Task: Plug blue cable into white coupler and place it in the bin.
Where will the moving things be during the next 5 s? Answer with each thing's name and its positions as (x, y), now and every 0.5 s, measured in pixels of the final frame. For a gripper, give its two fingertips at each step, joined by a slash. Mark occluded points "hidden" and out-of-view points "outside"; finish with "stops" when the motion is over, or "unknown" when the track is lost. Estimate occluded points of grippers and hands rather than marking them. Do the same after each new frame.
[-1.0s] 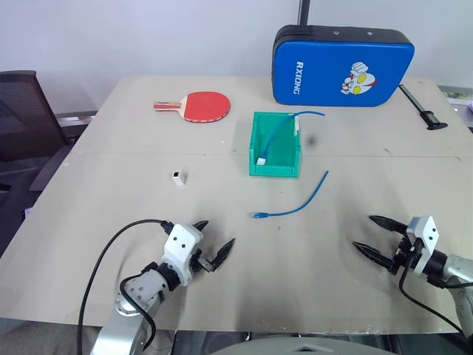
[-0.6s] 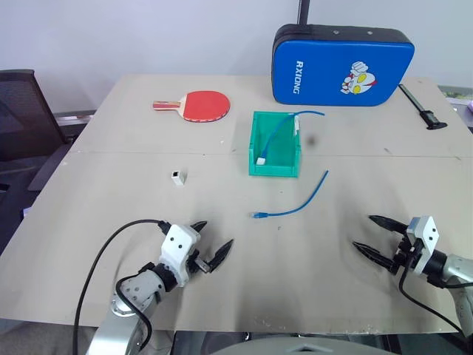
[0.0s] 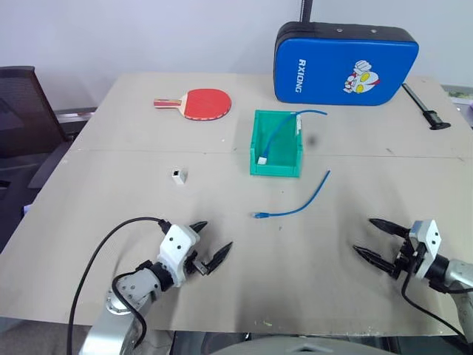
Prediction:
blue network cable: (297, 206) (302, 206) (303, 204) (306, 196) (324, 183) (332, 173) (335, 170) (336, 163) (338, 148) (336, 149) (337, 140)
white coupler: (178, 178) (180, 175) (183, 174) (183, 174) (181, 172) (181, 172) (180, 173) (179, 173) (181, 172) (178, 172) (214, 169)
left gripper: (208, 222)/(233, 242) (239, 209)/(251, 237) (259, 202)/(264, 222) (271, 209)/(274, 214) (294, 198)/(296, 202) (301, 193)/(302, 197) (289, 195)/(297, 205) (239, 190)/(261, 203) (164, 176)/(197, 175) (174, 173)/(185, 173) (211, 169)/(220, 172)
right gripper: (353, 246)/(369, 219) (345, 248)/(356, 214) (344, 248)/(356, 216) (329, 246)/(340, 216) (300, 203)/(306, 187) (295, 191)/(299, 183) (299, 187)/(301, 183) (295, 184)/(297, 179) (285, 180)/(289, 173) (283, 180)/(287, 173) (282, 173)/(285, 166)

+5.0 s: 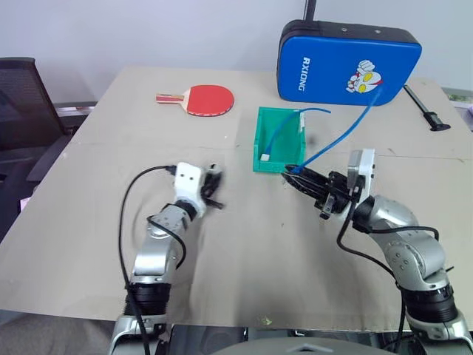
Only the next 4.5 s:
blue network cable: (337, 140) (327, 102) (324, 104) (317, 112) (306, 124) (298, 134) (295, 140) (290, 136) (283, 123) (277, 114)
white coupler: (214, 169) (265, 154) (265, 155) (265, 159) (269, 176) (273, 189) (273, 190) (271, 180) (267, 161) (265, 149)
left gripper: (211, 169)/(220, 172) (262, 152)/(271, 158) (263, 154)/(271, 160) (262, 158)/(271, 164) (267, 174)/(275, 180) (271, 187)/(279, 193) (271, 189)/(278, 195) (254, 177)/(265, 186) (228, 158)/(242, 169) (214, 146)/(231, 159)
right gripper: (282, 173)/(285, 166) (262, 142)/(268, 135) (261, 145)/(266, 139) (261, 150)/(267, 144) (266, 166)/(271, 160) (269, 180)/(275, 174) (268, 184)/(274, 178) (266, 170)/(272, 165) (262, 144)/(268, 140) (257, 124)/(276, 111)

